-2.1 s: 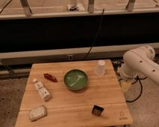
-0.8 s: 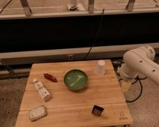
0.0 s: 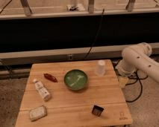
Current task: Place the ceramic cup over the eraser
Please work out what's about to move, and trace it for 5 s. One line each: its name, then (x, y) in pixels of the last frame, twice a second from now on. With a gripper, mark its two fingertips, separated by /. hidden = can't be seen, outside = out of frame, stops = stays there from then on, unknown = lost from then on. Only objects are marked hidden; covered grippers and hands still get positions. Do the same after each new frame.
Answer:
robot's right gripper: (121, 87)/(116, 70) (119, 84)/(115, 68) (117, 82)/(114, 66) (115, 81)/(112, 66) (113, 81)/(110, 66) (111, 80)/(108, 65) (109, 79)/(106, 65) (109, 77)/(106, 63) (107, 73)/(104, 60) (103, 72)/(99, 60) (102, 72)/(98, 64)

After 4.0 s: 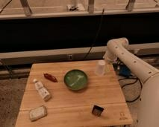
white cup: (100, 68) (101, 69) (102, 70) (103, 72) (104, 73) (105, 74) (106, 75) (108, 76) (108, 78) (108, 81) (109, 84)
robot's right gripper: (107, 73)/(104, 60) (103, 72)/(99, 60) (102, 72)/(98, 64) (101, 68)/(101, 67) (102, 68)/(101, 68) (104, 70)/(103, 69) (106, 72)/(105, 71) (108, 73)/(107, 72) (109, 75)/(108, 74) (110, 77)/(109, 76) (110, 78)/(109, 77)

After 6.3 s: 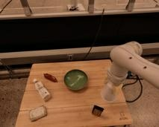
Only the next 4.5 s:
white cup: (109, 92) (108, 98) (106, 101) (106, 100) (104, 102) (102, 107) (100, 108) (99, 109) (98, 110) (97, 112)
robot's right gripper: (110, 90)/(109, 89) (109, 93)/(108, 92) (107, 99)/(106, 98) (108, 97)/(107, 95) (107, 99)/(106, 97) (104, 103)/(103, 102) (101, 106)/(100, 105) (104, 111)/(95, 102) (108, 115)/(91, 99) (107, 115)/(91, 100)

